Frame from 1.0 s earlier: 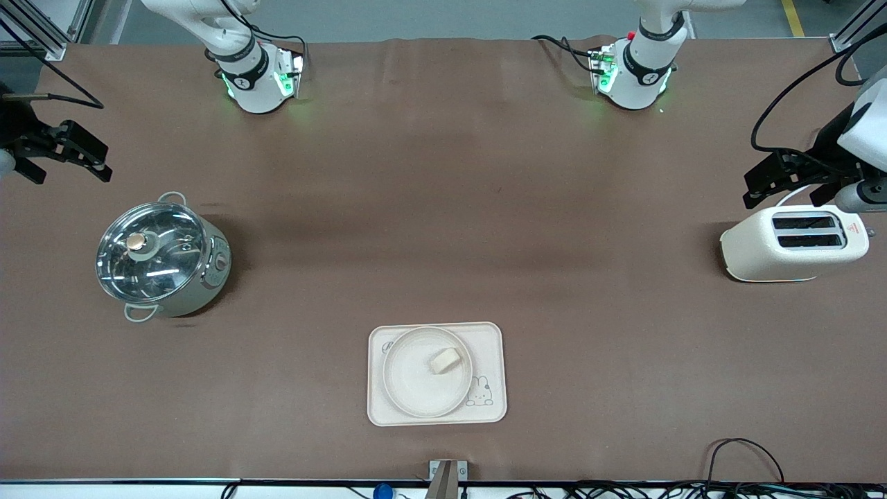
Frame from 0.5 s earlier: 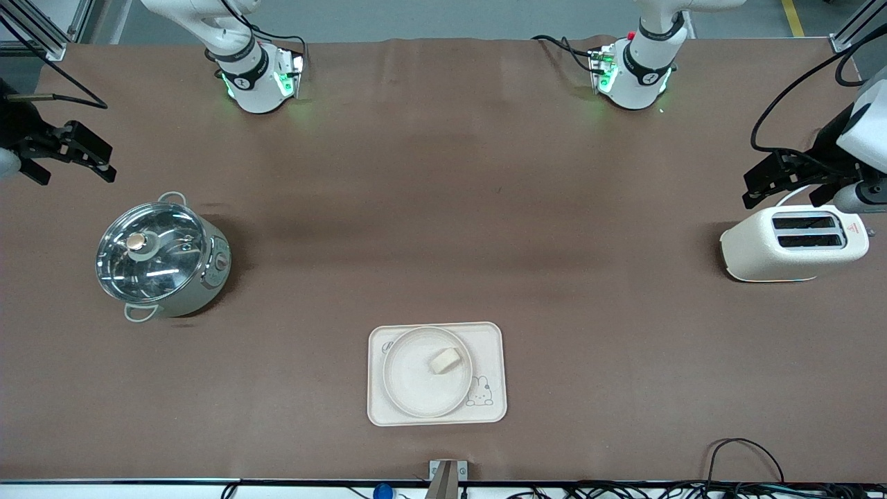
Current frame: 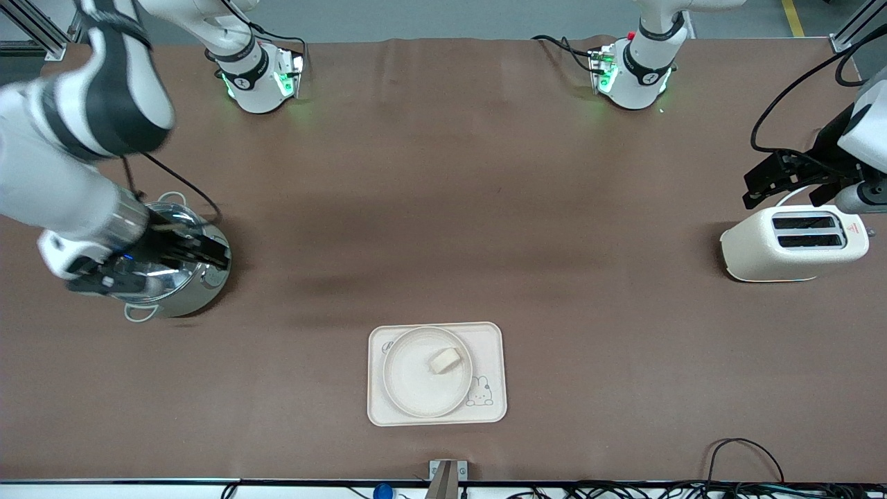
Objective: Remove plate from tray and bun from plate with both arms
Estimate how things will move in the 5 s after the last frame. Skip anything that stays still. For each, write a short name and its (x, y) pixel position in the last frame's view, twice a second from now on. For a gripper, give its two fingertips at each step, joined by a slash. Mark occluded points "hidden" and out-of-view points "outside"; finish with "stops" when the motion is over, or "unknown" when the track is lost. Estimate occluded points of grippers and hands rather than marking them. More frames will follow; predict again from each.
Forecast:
round cream plate: (427, 371) (427, 371) (427, 371) (429, 373) (433, 375) (437, 376) (455, 362) (441, 303) (436, 275) stops
small pale bun: (445, 360) (445, 360) (445, 360) (447, 362) (451, 365) (455, 368) (473, 352) (456, 293) (451, 264) stops
robot's left gripper: (749, 204)/(810, 202) (749, 204)/(810, 202) (749, 205)/(810, 202) (748, 205)/(810, 202) (749, 205)/(810, 202) (750, 205)/(811, 202) (750, 205)/(811, 202) (750, 205)/(811, 202) (733, 214)/(791, 211) (623, 239)/(672, 230) (462, 280)/(501, 273)
robot's right gripper: (180, 265)/(225, 265) (303, 302)/(340, 310) (348, 340)/(380, 352) (363, 361)/(390, 371) (379, 363)/(396, 369) (390, 369)/(393, 369) (416, 354)/(418, 354) (402, 302)/(404, 302) (400, 272)/(402, 272) (373, 274)/(394, 276) (279, 263)/(317, 265)

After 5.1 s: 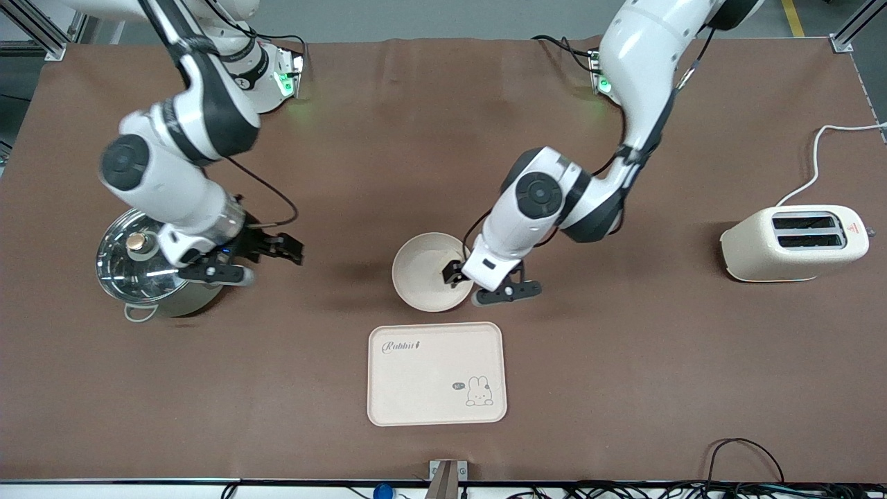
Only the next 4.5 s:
small pale bun: (449, 262) hidden hidden hidden hidden hidden hidden hidden hidden (590, 302)
robot's left gripper: (451, 284)/(490, 278) (421, 278)/(456, 273) (426, 276)/(461, 275) (438, 275)/(473, 274) (442, 268)/(477, 269) (451, 270)/(465, 270) (545, 289)/(552, 289) (605, 313)/(610, 314) (586, 310)/(595, 312) (617, 317)/(660, 321)
robot's right gripper: (257, 259)/(297, 261) (152, 227)/(202, 233) (27, 178)/(86, 187) (26, 166)/(89, 170) (15, 163)/(81, 160) stops

